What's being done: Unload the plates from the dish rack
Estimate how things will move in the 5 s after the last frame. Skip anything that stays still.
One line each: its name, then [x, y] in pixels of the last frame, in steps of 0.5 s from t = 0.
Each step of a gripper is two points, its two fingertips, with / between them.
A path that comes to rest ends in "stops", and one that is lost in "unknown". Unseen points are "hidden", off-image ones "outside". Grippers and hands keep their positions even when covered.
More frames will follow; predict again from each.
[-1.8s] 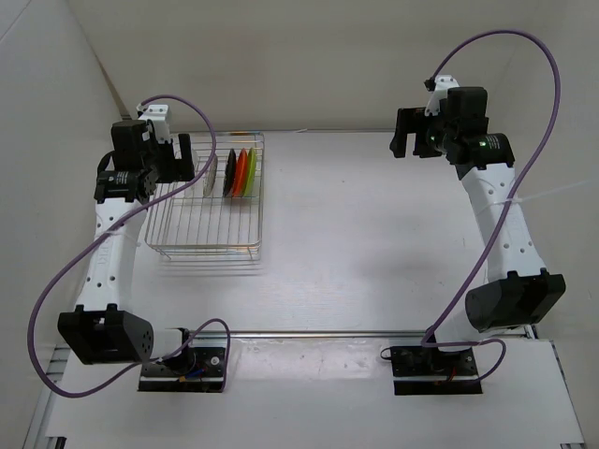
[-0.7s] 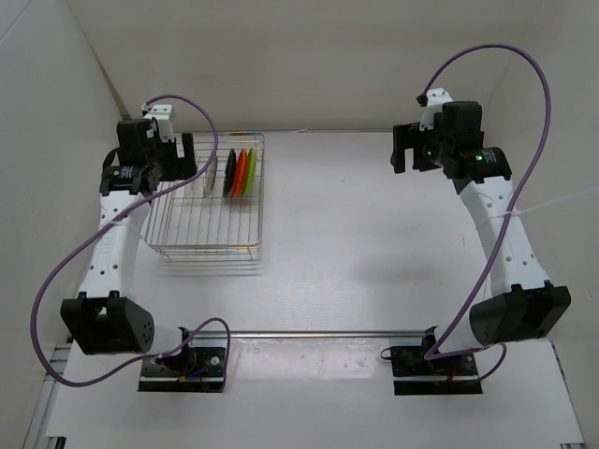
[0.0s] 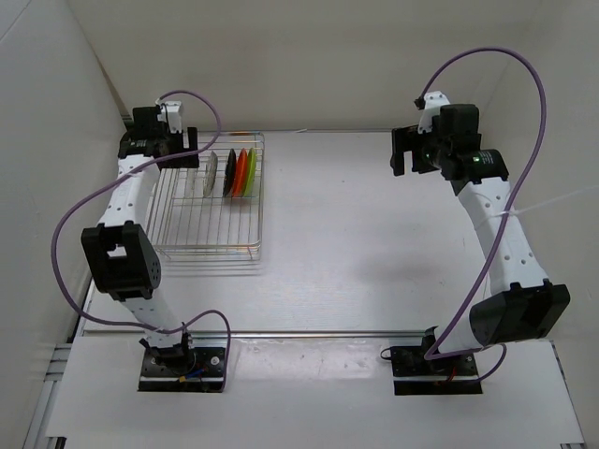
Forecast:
clear glass plate: [191, 175] [191, 175] [191, 175] [191, 175] [191, 171] [192, 163] [199, 147] [253, 160] [302, 172] [324, 178] [331, 181]
robot's left gripper: [169, 161]/[197, 161] [175, 166]/[197, 166] [180, 167]/[195, 167] [194, 168]/[195, 168] [193, 167]/[195, 167] [197, 156]/[199, 156] [205, 147]/[205, 148] [258, 187]/[258, 188] [302, 204]/[302, 205] [323, 211]/[322, 212] [327, 212]/[327, 213]
robot's right gripper: [392, 162]/[426, 155] [394, 166]/[428, 158] [394, 168]/[428, 160] [397, 167]/[431, 160] [398, 168]/[433, 161] [399, 168]/[434, 161] [398, 161]/[433, 155] [396, 145]/[425, 141] [370, 160]/[388, 146] [347, 181]/[358, 164] [352, 169]/[353, 168]

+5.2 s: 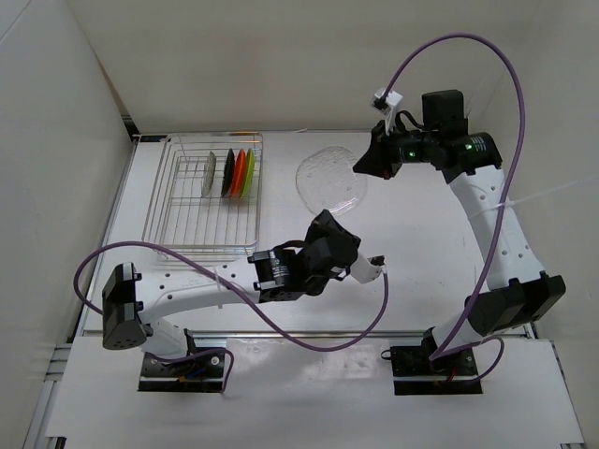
clear glass plate: [331, 181] [340, 167] [371, 167] [383, 176] [383, 183] stops
robot's left gripper: [328, 212]/[327, 213] [327, 202]/[317, 231] [282, 144]/[288, 179] [222, 140]/[248, 163] [232, 153]/[259, 173] [229, 162]/[256, 182] [208, 162]/[238, 177] [182, 155]/[213, 160] [193, 151]/[219, 153] [197, 163]/[218, 164] [207, 171]/[214, 172]
robot's right gripper: [353, 168]/[353, 168] [362, 160]/[362, 160] [395, 164]/[395, 164] [403, 182]/[403, 182] [404, 181]/[404, 181] [404, 182]/[406, 182] [401, 182]/[413, 184] [419, 148]/[449, 151] [417, 167]/[447, 168] stops

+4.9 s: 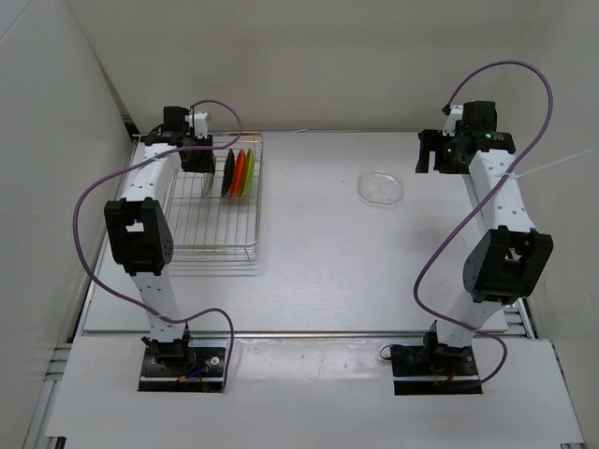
smoky grey glass plate: [209, 174] [209, 174] [209, 165] [190, 142] hidden [300, 182] [318, 187] [328, 193] [327, 193] [348, 168] [369, 168]
robot's left gripper: [205, 171]/[215, 171] [211, 171]/[212, 172] [210, 167]/[211, 167] [195, 131]/[195, 131] [251, 174]/[251, 175] [295, 211]/[295, 212] [310, 216]/[310, 217] [319, 222]/[319, 222] [318, 223]/[318, 224] [325, 200]/[312, 226] [279, 132]/[289, 166]
robot's right gripper: [418, 170]/[446, 171] [417, 171]/[445, 172] [417, 171]/[444, 172] [414, 171]/[442, 172] [400, 151]/[423, 151] [373, 157]/[394, 144] [357, 181]/[374, 164] [348, 184]/[359, 173] [350, 180]/[350, 180] [356, 169]/[356, 169] [402, 175]/[402, 175]

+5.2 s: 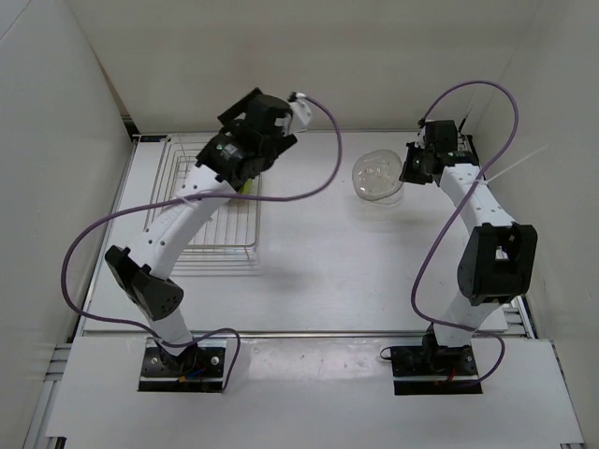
robot's left gripper: [233, 115]/[257, 144] [208, 153]/[237, 168] [206, 144]/[237, 159] [205, 142]/[237, 157] [205, 142]/[237, 157] [205, 142]/[237, 157] [205, 142]/[237, 157] [201, 152]/[233, 161] [208, 157]/[236, 161] [214, 167]/[239, 169] [213, 163]/[238, 166]
robot's right gripper: [402, 178]/[402, 178] [407, 181]/[407, 181] [403, 179]/[403, 179] [406, 180]/[406, 180] [403, 187]/[403, 187] [401, 188]/[403, 190] [394, 183]/[409, 193] [396, 166]/[422, 175] [401, 181]/[428, 180] [406, 189]/[434, 186] [406, 190]/[434, 187]

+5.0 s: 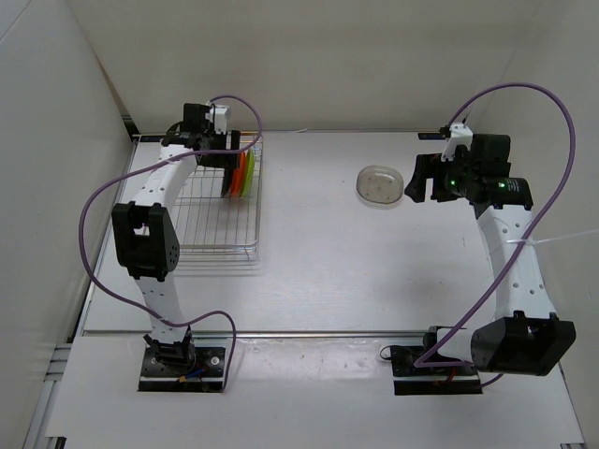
black plate: [228, 173] [228, 173] [226, 173] [224, 173] [232, 169] [249, 161] [289, 167] [327, 174] [335, 178] [332, 182] [333, 175]
robot's left gripper: [213, 163]/[238, 166] [214, 160]/[235, 162] [220, 164]/[232, 165] [228, 166]/[230, 166] [228, 155]/[230, 155] [249, 137]/[250, 138] [294, 195]/[293, 197] [326, 202]/[325, 203] [334, 205]/[333, 206] [331, 211]/[331, 212] [329, 191]/[320, 220]
robot's right gripper: [406, 190]/[434, 187] [406, 190]/[434, 187] [407, 189]/[435, 187] [407, 189]/[434, 187] [407, 189]/[435, 186] [403, 165]/[431, 163] [383, 151]/[402, 143] [355, 178]/[367, 166] [351, 176]/[356, 172] [353, 171]/[354, 171] [355, 161]/[355, 161]

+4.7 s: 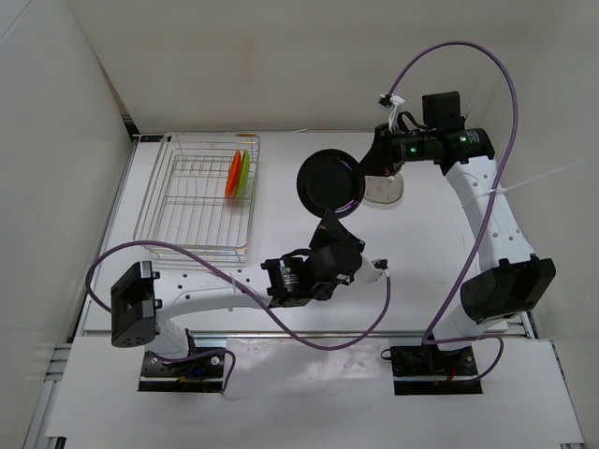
black plate: [330, 183] [335, 170] [327, 167] [312, 174] [310, 183] stops
robot's left gripper: [331, 212]/[330, 213] [311, 188]/[305, 221] [196, 146]/[221, 172] [205, 159]/[234, 175] [213, 161]/[242, 177] [212, 160]/[243, 174] [213, 160]/[242, 167] [218, 165]/[243, 167] [216, 158]/[240, 160] [218, 162]/[239, 163] [227, 166]/[239, 167]
robot's right gripper: [353, 171]/[353, 171] [362, 149]/[362, 149] [345, 174]/[345, 174] [332, 171]/[332, 171] [332, 177]/[332, 177] [327, 179]/[335, 180] [332, 165]/[348, 166] [336, 162]/[352, 156] [334, 172]/[349, 165] stops

